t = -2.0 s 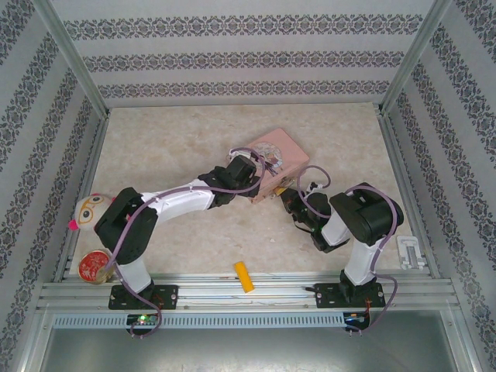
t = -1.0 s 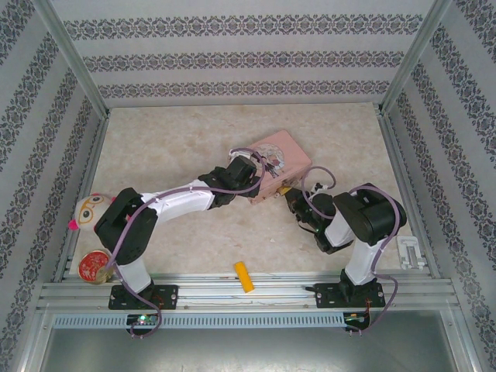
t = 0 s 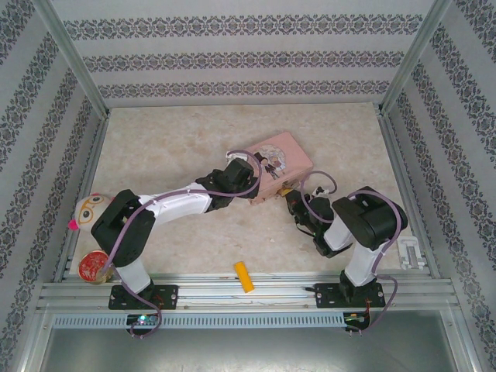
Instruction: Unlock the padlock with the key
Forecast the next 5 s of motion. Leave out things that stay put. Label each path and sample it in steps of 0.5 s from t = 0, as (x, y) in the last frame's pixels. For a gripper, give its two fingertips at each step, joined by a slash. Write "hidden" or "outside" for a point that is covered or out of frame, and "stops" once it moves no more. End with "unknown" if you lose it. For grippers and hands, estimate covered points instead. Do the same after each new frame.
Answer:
pink box with cartoon lid: (275, 166) (276, 167) (276, 167) (276, 167) (278, 169) (285, 173) (292, 177) (292, 177) (292, 177) (292, 177) (285, 175)
brass padlock with key: (281, 191) (281, 192) (281, 193) (282, 194) (284, 196) (292, 200) (300, 205) (301, 205) (302, 203) (309, 201) (314, 201)
robot's left gripper: (225, 177)/(252, 182) (225, 178)/(252, 183) (224, 178)/(251, 182) (224, 178)/(250, 183) (223, 178)/(249, 183) (221, 178)/(248, 183) (244, 176)/(270, 187) (241, 181)/(266, 193) (241, 181)/(266, 192) (241, 181)/(267, 192) (222, 176)/(249, 183)
robot's right gripper: (287, 192)/(287, 192) (287, 193)/(287, 193) (287, 195)/(287, 195) (287, 195)/(287, 195) (291, 196)/(291, 196) (302, 201)/(303, 202) (305, 202)/(306, 203) (306, 202)/(307, 203) (307, 201)/(307, 201) (317, 195)/(317, 195) (321, 197)/(321, 197)

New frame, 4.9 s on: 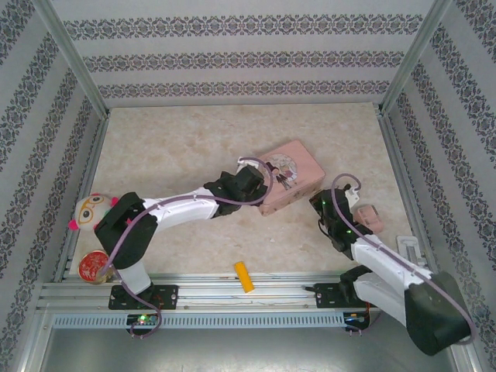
pink box with cartoon lid: (287, 176) (273, 170) (268, 168) stops
brass padlock with key: (315, 200) (307, 208) (278, 214) (270, 228) stops
robot's left gripper: (232, 179)/(258, 189) (214, 172)/(240, 177) (209, 167)/(235, 171) (201, 162)/(229, 165) (189, 165)/(218, 167) (167, 165)/(197, 163) (142, 177)/(173, 173) (134, 181)/(162, 175) (136, 180)/(164, 176) (147, 176)/(174, 177) (153, 169)/(178, 172)
robot's right gripper: (320, 194)/(320, 194) (310, 205)/(311, 205) (279, 215)/(279, 215) (269, 230)/(269, 230) (268, 231)/(275, 232) (281, 206)/(295, 209) (307, 185)/(334, 192) (318, 176)/(347, 179) (327, 167)/(357, 169) (330, 170)/(360, 173) (335, 176)/(364, 179)

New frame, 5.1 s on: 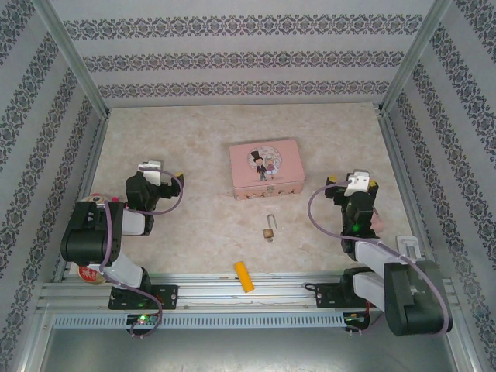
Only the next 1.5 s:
robot's right gripper: (335, 176)/(364, 180) (327, 177)/(355, 178) (325, 167)/(352, 169) (320, 167)/(346, 168)

